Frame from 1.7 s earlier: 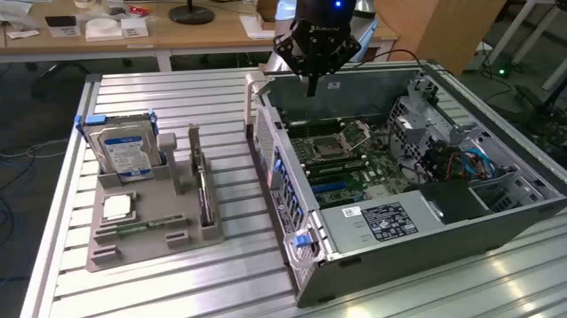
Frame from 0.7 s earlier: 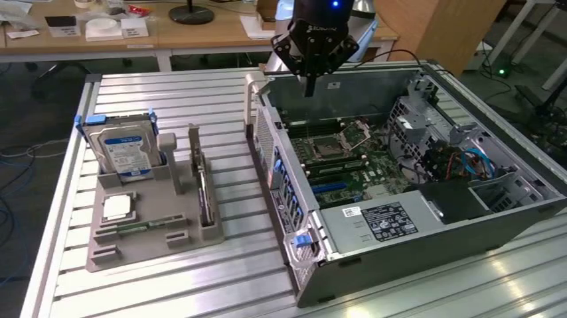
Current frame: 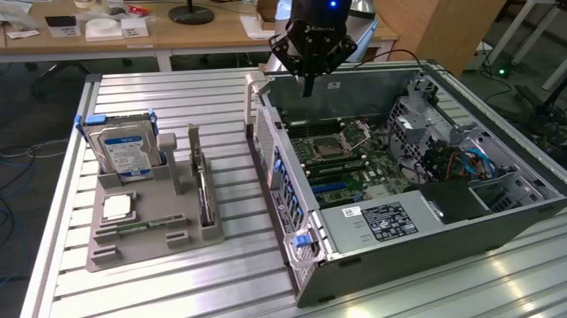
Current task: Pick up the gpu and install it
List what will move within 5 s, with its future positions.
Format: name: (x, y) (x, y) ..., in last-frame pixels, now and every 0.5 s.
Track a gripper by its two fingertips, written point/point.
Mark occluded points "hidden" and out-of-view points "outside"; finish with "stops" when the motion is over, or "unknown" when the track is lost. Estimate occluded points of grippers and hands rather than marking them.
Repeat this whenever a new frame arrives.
gripper: (305, 93)/(304, 93) (303, 93)/(303, 93) (302, 94)/(301, 94) (299, 94)/(299, 94) (296, 94)/(296, 94) (293, 94)/(292, 94) (290, 95)/(289, 95) (286, 95)/(286, 95) (283, 95)/(283, 95) (280, 95)/(280, 95) (277, 96)/(277, 96)

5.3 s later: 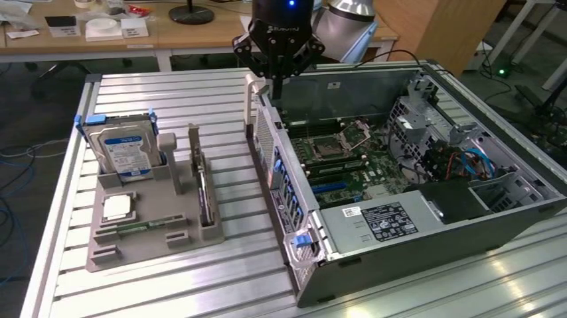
gripper: (275, 96)/(275, 96) (271, 96)/(271, 96) (268, 96)/(267, 96) (264, 97)/(263, 97) (260, 97)/(259, 97) (256, 97)/(255, 97) (252, 98)/(251, 98) (248, 98)/(248, 98) (244, 98)/(244, 98) (240, 99)/(240, 99) (237, 99)/(236, 99)

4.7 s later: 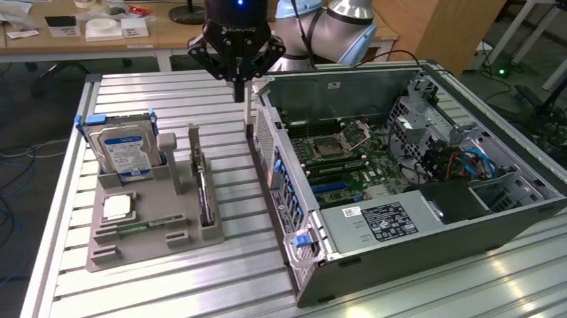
gripper: (239, 99)/(239, 99) (235, 99)/(234, 99) (231, 99)/(230, 99) (226, 100)/(226, 100) (221, 100)/(221, 100) (216, 101)/(216, 101) (211, 101)/(210, 101) (206, 102)/(205, 102) (200, 102)/(200, 102) (194, 103)/(194, 103) (188, 103)/(188, 103)

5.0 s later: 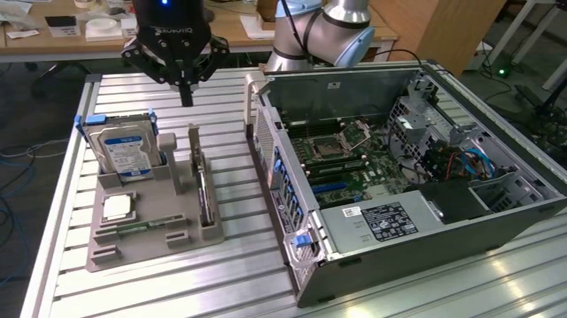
gripper: (188, 103)/(188, 103) (182, 104)/(182, 104) (178, 104)/(178, 104) (178, 104)/(177, 104) (178, 104)/(177, 104) (182, 103)/(172, 103) (207, 95)/(144, 99) (207, 95)/(144, 99) (207, 96)/(144, 99) (205, 97)/(147, 100) (203, 98)/(149, 102)

